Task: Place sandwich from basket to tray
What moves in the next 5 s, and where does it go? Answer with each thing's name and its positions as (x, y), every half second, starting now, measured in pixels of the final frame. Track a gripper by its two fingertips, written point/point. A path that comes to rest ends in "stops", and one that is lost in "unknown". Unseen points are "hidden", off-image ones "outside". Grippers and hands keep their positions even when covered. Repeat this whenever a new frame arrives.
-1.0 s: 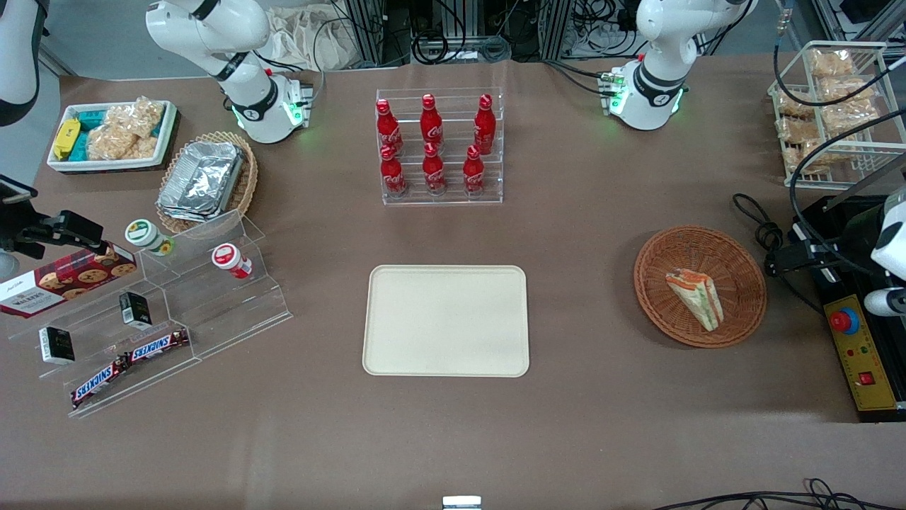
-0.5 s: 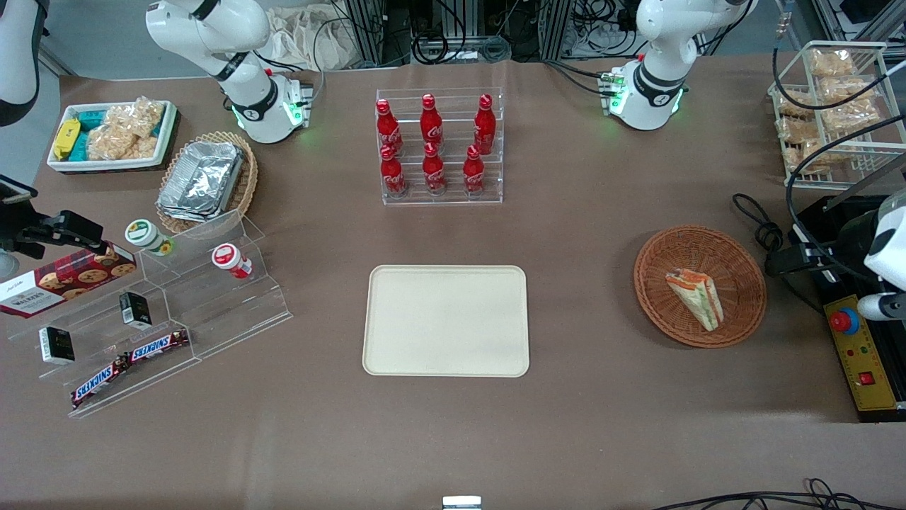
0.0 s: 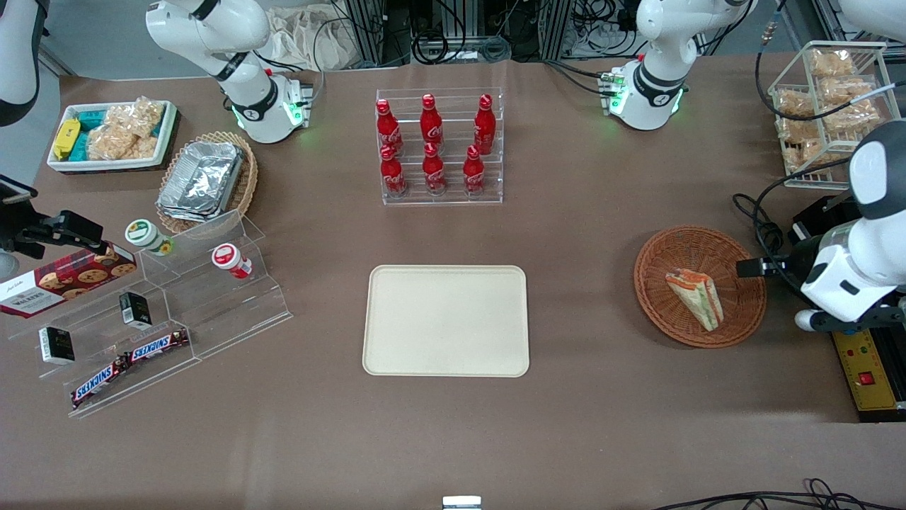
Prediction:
wrapped triangular sandwich: (697, 297) (697, 297) (697, 297) (697, 297) (697, 297) (711, 283) (728, 265) hidden hidden (501, 323) (501, 323)
gripper: (739, 280)/(788, 275) (728, 305)/(766, 290) (703, 311)/(734, 293) (693, 313)/(721, 295) (689, 311)/(711, 297) (719, 291)/(726, 286) (718, 274)/(726, 271) (580, 288)/(589, 288) (512, 314)/(519, 314) (496, 325)/(506, 326) (497, 323)/(534, 323)

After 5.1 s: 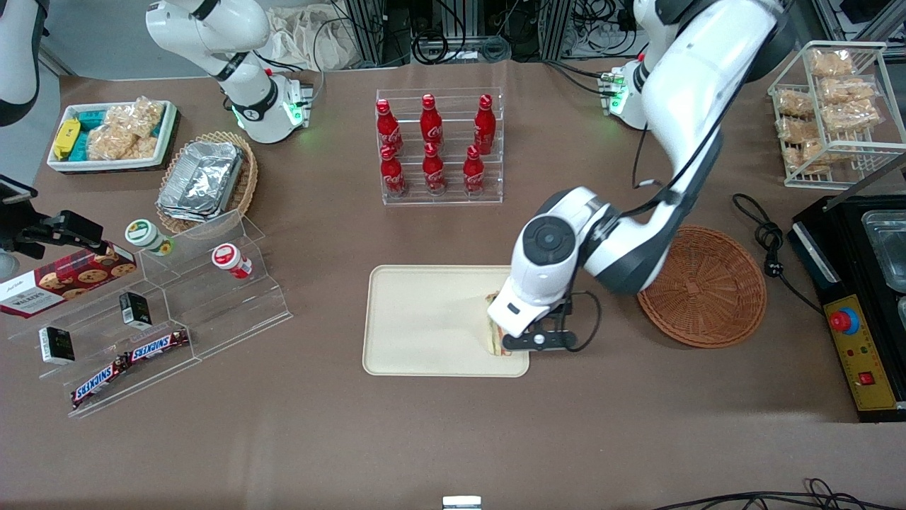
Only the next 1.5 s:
gripper: (507, 325)/(550, 322) (619, 303)/(671, 300) (724, 278)/(786, 272) (753, 276)/(814, 267)

